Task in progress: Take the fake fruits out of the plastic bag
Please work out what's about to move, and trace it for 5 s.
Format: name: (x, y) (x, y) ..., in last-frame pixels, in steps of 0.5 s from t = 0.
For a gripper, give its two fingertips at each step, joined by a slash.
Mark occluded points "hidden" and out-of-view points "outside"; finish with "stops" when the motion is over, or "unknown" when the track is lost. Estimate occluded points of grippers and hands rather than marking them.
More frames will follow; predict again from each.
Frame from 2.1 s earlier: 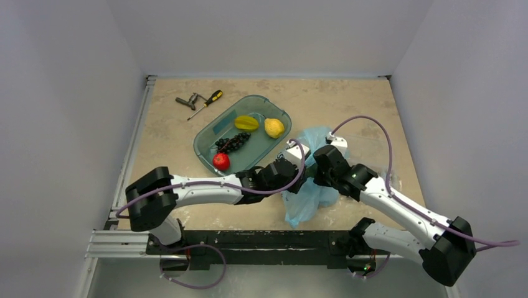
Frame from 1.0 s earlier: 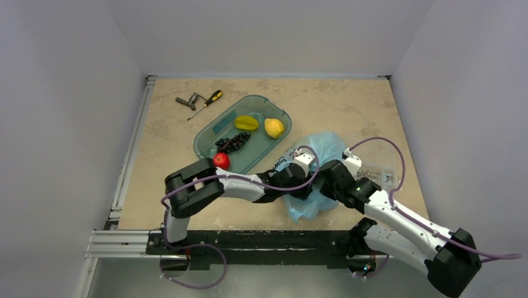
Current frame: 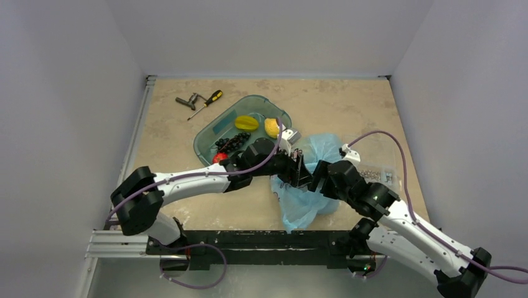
light blue plastic bag: (307, 181) (307, 180) (306, 183) (307, 188) (310, 184) (308, 184) (312, 170) (318, 163) (317, 163) (316, 164) (316, 169)
yellow mango: hidden hidden hidden hidden hidden hidden (303, 158) hidden (314, 151) hidden (309, 155)
robot's left gripper: (304, 172)/(314, 180) (289, 185)/(297, 194) (283, 213)/(288, 219) (282, 216)/(286, 222) (284, 213)/(289, 219) (298, 199)/(302, 202) (293, 213)/(298, 217) (300, 199)/(308, 206) (296, 145)/(311, 160) (303, 145)/(304, 147) (305, 140)/(305, 140)
robot's right gripper: (308, 181)/(327, 187) (301, 171)/(321, 172) (300, 158)/(324, 150) (305, 183)/(317, 160) (299, 179)/(302, 158) (302, 161)/(302, 161) (306, 112)/(306, 112) (326, 112)/(326, 112) (326, 112)/(326, 112) (324, 116)/(326, 117) (324, 140)/(350, 142)

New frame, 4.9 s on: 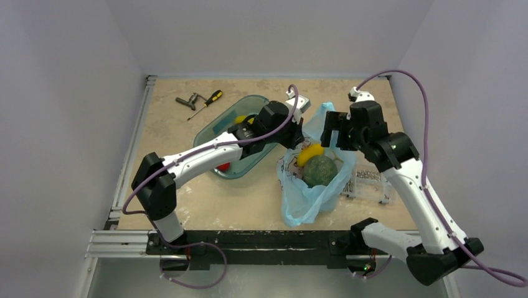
light blue plastic bag: (316, 169) (320, 171) (318, 159) (320, 155) (322, 152) (322, 159) (328, 157) (327, 159) (325, 164) (312, 161) (309, 159)
green netted melon: (320, 171) (322, 173) (317, 168) (318, 168) (319, 168) (320, 166) (320, 165) (322, 165) hidden hidden (308, 162)
yellow mango: (309, 155) (306, 159) (302, 160) (302, 158) (303, 156) (305, 155) (305, 154) hidden (305, 151) (294, 148) hidden
robot's left gripper: (304, 138)/(304, 138) (305, 139)/(305, 139) (305, 145)/(305, 145) (305, 144)/(305, 144) (300, 140)/(300, 140) (283, 136)/(298, 141) (289, 163)/(302, 176) (322, 173)/(328, 179) (321, 158)/(336, 172) (298, 148)/(312, 156) (280, 172)/(293, 181)
robot's right gripper: (323, 137)/(349, 139) (320, 143)/(340, 144) (334, 109)/(347, 113) (343, 129)/(370, 132) (357, 127)/(357, 127) (341, 125)/(365, 130) (334, 161)/(355, 172) (337, 180)/(337, 180) (337, 183)/(337, 183) (341, 181)/(341, 181) (334, 185)/(334, 185)

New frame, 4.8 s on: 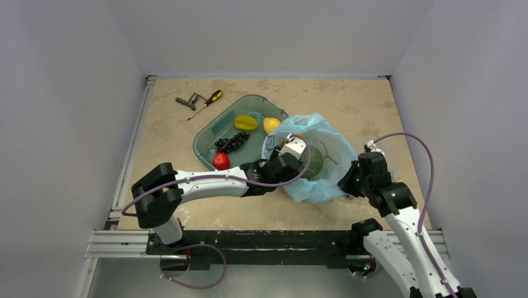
light blue plastic bag: (309, 159) (307, 161) (306, 160) (307, 157) (309, 157) (311, 158) (313, 157) (321, 151) (318, 151) (307, 159) (304, 167)
green netted melon: (308, 161) (308, 163) hidden (313, 151) (312, 153) (313, 155) (317, 154) (321, 152) (309, 154) (305, 173) (303, 178)
robot's left gripper: (282, 164)/(292, 170) (302, 154)/(319, 167) (296, 151)/(316, 165) (294, 160)/(307, 169) (299, 166)/(310, 173) (319, 143)/(330, 150) (330, 142)/(341, 149) (345, 133)/(355, 139) (314, 130)/(323, 133) (305, 147)/(314, 152) (305, 152)/(317, 160)
robot's right gripper: (339, 183)/(339, 183) (330, 185)/(330, 185) (330, 184)/(330, 184) (330, 183)/(330, 183) (331, 182)/(331, 182) (335, 181)/(335, 181) (335, 180)/(335, 180) (336, 177)/(336, 177) (347, 173)/(347, 173) (333, 184)/(333, 184) (327, 188)/(327, 188)

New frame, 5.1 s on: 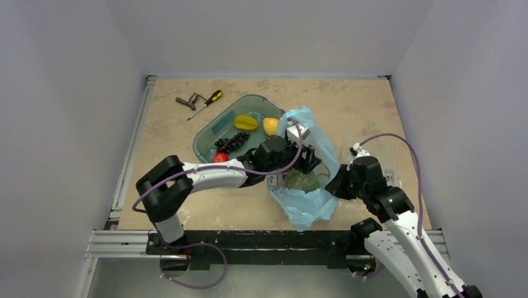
green netted melon: (302, 179) (304, 177) (304, 177) (308, 171) (314, 164) (312, 161) (250, 165) (229, 153) (236, 150) (240, 153) (240, 153)
robot's left gripper: (309, 150)/(321, 160) (310, 160)/(320, 173) (325, 161)/(333, 171) (335, 169)/(335, 169) (330, 152)/(330, 152) (338, 138)/(338, 138) (265, 131)/(265, 131) (229, 116)/(229, 116) (241, 122)/(241, 122) (228, 136)/(241, 135) (232, 141)/(250, 143)
robot's right gripper: (327, 187)/(327, 187) (327, 186)/(327, 186) (327, 184)/(327, 184) (329, 183)/(329, 183) (335, 179)/(335, 179) (343, 176)/(343, 176) stops

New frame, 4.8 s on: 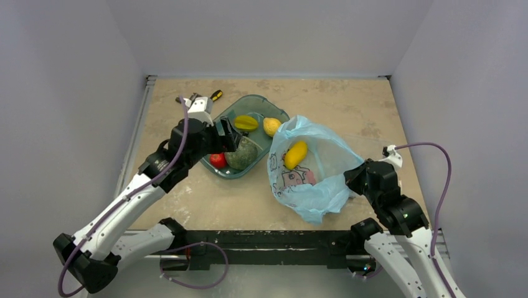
light blue plastic bag: (314, 169) (314, 169) (314, 170) (316, 169) (315, 166) (316, 169) (317, 174) (319, 183) (303, 172) stops
yellow mango: (295, 155) (295, 155) (296, 152) hidden (302, 150) (299, 152) (296, 158) (294, 167) hidden hidden hidden
robot's left gripper: (220, 136)/(241, 135) (282, 177)/(295, 190) (316, 178)/(323, 183) (317, 181)/(322, 183) (309, 170)/(318, 175) (313, 183)/(318, 186) (315, 195)/(323, 202) (320, 200)/(333, 212) (304, 180)/(317, 189) (301, 177)/(313, 186) (294, 178)/(306, 188)
robot's right gripper: (346, 172)/(346, 172) (345, 172)/(345, 172) (346, 174)/(346, 174) (345, 175)/(345, 175) (345, 175)/(345, 175) (345, 175)/(345, 175) (345, 176)/(345, 176) (344, 177)/(344, 177) (327, 164)/(327, 164) (325, 172)/(325, 172) (316, 187)/(332, 191)

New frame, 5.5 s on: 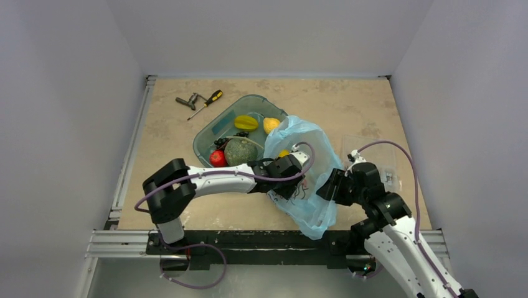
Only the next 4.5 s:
light blue plastic bag: (304, 174) (306, 170) (309, 160) (318, 144) (320, 134) (315, 130) (316, 132) (317, 135) (318, 138) (319, 139)
yellow mango: (285, 160) (286, 159) (293, 158) (309, 144) (316, 135) stops
robot's left gripper: (280, 182)/(291, 191) (289, 179)/(294, 184) (309, 159)/(313, 164) (315, 147)/(320, 152) (279, 131)/(285, 136) (259, 123)/(265, 126) (252, 136)/(261, 141) (246, 133)/(264, 141) (285, 142)/(298, 150) (305, 139)/(314, 143)
robot's right gripper: (318, 192)/(327, 194) (319, 184)/(327, 187) (324, 169)/(324, 169) (330, 153)/(330, 153) (336, 144)/(336, 144) (331, 142)/(331, 142) (329, 147)/(329, 147) (324, 151)/(324, 151) (325, 158)/(325, 158) (325, 162)/(325, 162)

